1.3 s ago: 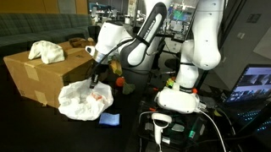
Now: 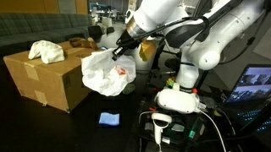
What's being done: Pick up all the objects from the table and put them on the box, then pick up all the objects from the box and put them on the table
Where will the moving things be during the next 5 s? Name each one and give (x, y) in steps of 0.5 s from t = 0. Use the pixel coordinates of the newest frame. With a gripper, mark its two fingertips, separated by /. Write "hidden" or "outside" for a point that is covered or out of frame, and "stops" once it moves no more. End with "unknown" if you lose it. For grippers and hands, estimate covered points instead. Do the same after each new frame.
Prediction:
white plastic bag: (108, 72) (109, 67) (109, 62) (110, 64) (111, 54) (91, 40) (71, 27) (48, 36) (47, 48) (53, 35) (56, 35)
gripper: (113, 59)/(113, 59) (117, 54)/(117, 54) (117, 52)/(117, 52) (118, 53)/(118, 53) (115, 44)/(115, 44) (104, 31)/(104, 31) (77, 17)/(76, 17) (55, 26)/(55, 26) (54, 38)/(53, 38) (62, 24)/(61, 24) (67, 28)/(67, 28)

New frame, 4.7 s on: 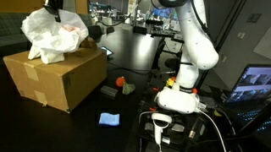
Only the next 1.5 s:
white plastic bag: (55, 31) (58, 39) (61, 45) (61, 45)
gripper: (59, 21)/(59, 21) (71, 33)/(71, 34) (71, 38)/(70, 39) (71, 29)/(66, 35)

